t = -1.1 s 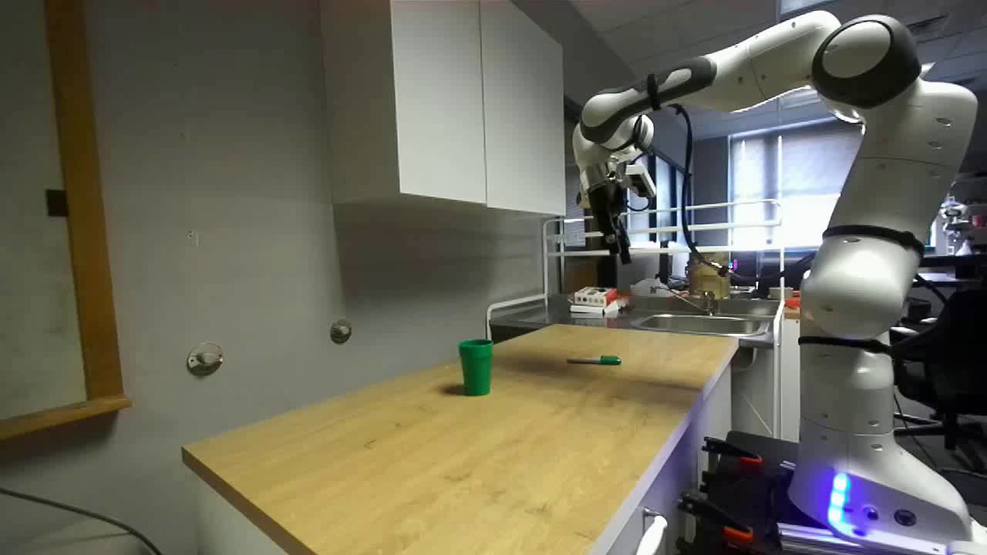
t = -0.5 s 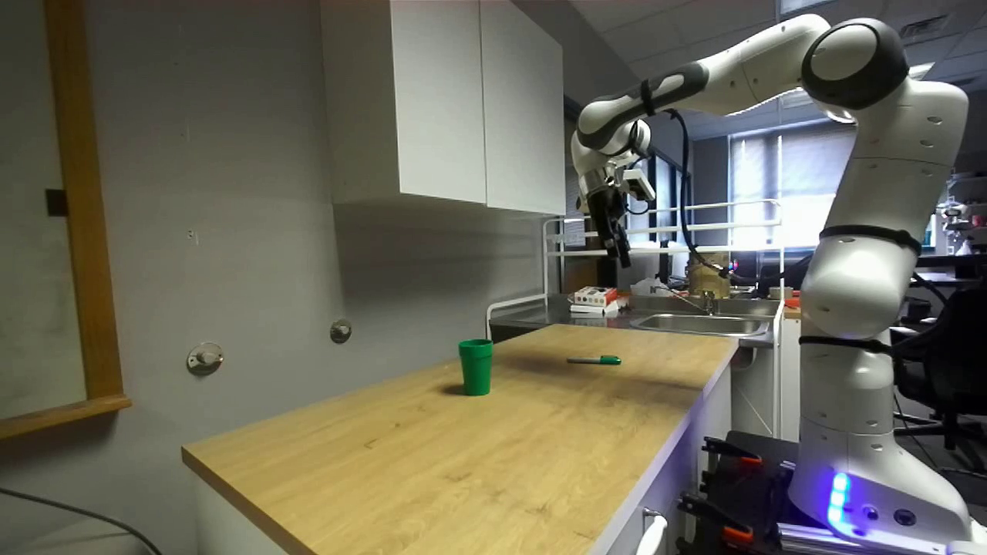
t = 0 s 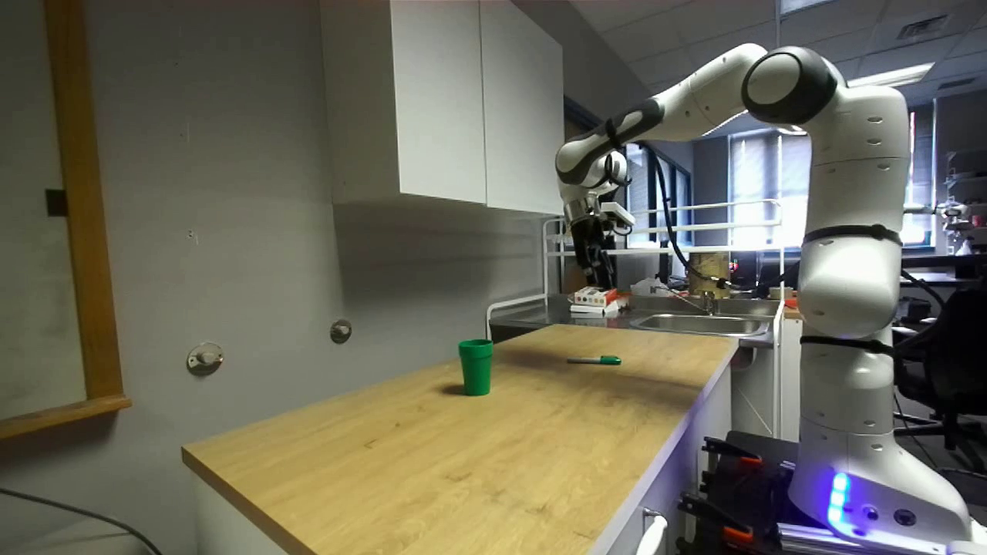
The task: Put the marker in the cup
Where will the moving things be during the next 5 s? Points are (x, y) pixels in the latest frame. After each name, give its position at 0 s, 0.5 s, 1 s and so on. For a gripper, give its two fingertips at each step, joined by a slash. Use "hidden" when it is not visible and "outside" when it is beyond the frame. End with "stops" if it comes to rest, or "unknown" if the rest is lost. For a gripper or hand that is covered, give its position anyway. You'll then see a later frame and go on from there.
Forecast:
green-capped marker: (594, 361) (594, 361) (594, 361) (594, 361) (594, 361) (594, 361) (594, 361) (596, 361) (584, 340) (566, 309) (536, 289)
gripper: (609, 289)/(595, 285) (599, 313)/(585, 312) (591, 327)/(576, 329) (603, 338)/(588, 342) (605, 344)/(592, 348) (600, 354)/(590, 359) (598, 358)/(592, 361) (597, 358)/(595, 359) (594, 351)/(591, 353) (571, 317)/(566, 317) (536, 276)/(530, 275)

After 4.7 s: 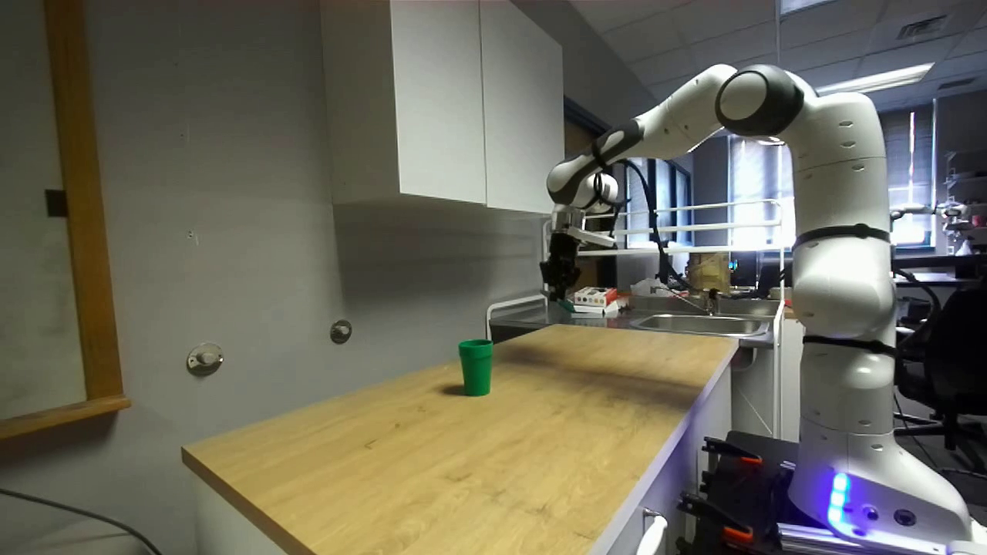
green-capped marker: (560, 299) (524, 284) (487, 268) (485, 291) (482, 313) (479, 335) (477, 342) (476, 352) (475, 361) stops
gripper: (562, 302)/(555, 301) (522, 269)/(515, 267) (492, 272)/(484, 270) (476, 293)/(468, 291) (477, 306)/(468, 304) (477, 316)/(469, 315) (476, 322)/(468, 322) (477, 321)/(469, 320) (483, 320)/(462, 320) (492, 318)/(461, 320) (524, 311)/(493, 315)

